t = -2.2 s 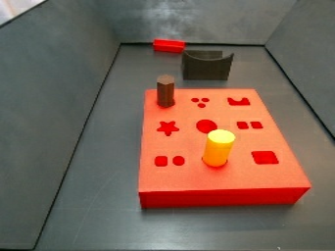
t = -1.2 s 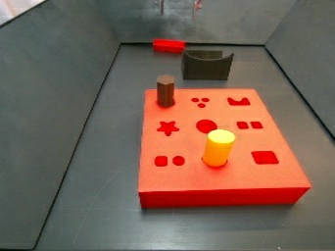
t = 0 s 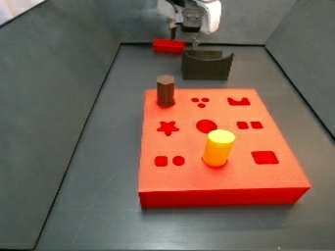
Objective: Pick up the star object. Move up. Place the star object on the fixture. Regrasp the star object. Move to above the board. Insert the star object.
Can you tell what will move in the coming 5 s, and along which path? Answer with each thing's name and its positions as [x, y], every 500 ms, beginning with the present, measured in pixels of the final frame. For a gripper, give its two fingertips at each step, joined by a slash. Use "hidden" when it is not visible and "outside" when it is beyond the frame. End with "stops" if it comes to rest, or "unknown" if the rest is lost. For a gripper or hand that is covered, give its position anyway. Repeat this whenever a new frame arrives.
red star peg: [169, 46] [169, 46] [169, 46] [169, 46] [169, 46] [169, 47] [169, 45] [171, 35] [171, 20] [171, 6] [182, 8]
gripper: [194, 50]/[175, 41] [191, 53]/[178, 41] [185, 55]/[177, 43] [181, 57]/[176, 44] [180, 54]/[177, 47] [179, 52]/[177, 47] [181, 52]/[178, 46] [182, 40]/[180, 35] [184, 21]/[181, 17] outside [200, 10]/[193, 7]

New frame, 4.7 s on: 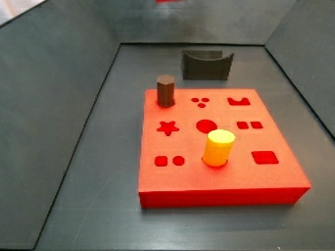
red star peg: [171, 0] [190, 12] [210, 21] [218, 16] [214, 4] [211, 1] [210, 19] [208, 42] [207, 52] [207, 55] [207, 55]
gripper: outside [207, 17]/[198, 13] [226, 26]/[212, 24] [233, 22]/[218, 22] [219, 4]/[204, 5] [218, 3]/[202, 3] [215, 25]/[200, 25] [212, 52]/[199, 52] [213, 62]/[200, 62] [223, 52]/[194, 52] [228, 29]/[196, 29]

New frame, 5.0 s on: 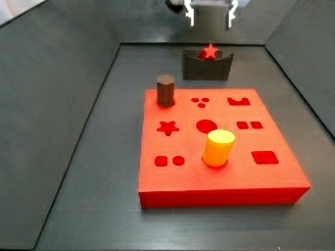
gripper: [228, 29]/[196, 29] [235, 10]/[199, 7] [240, 3]/outside [238, 2]/outside outside outside outside [231, 1]/outside [223, 29]/[191, 29] [221, 48]/[190, 49] [221, 53]/[191, 54]

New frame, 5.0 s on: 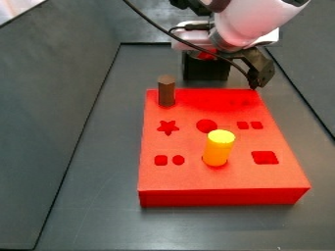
red star peg: [207, 55] [207, 51] [215, 24] [217, 4] hidden hidden hidden hidden [163, 4] [165, 29] [178, 64]
gripper: [221, 53]/[191, 54] [214, 48]/[201, 49] [223, 21]/[209, 21] outside outside outside outside outside outside [185, 15]/[156, 11] [198, 48]/[172, 44]

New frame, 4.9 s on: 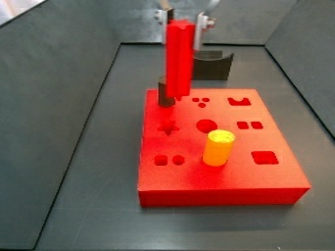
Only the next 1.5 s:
red star peg: [180, 59] [172, 82] [176, 102] [169, 101]
gripper: [198, 48]/[172, 44] [190, 73]/[166, 67] [192, 92]/[170, 86] [187, 94]/[165, 87]

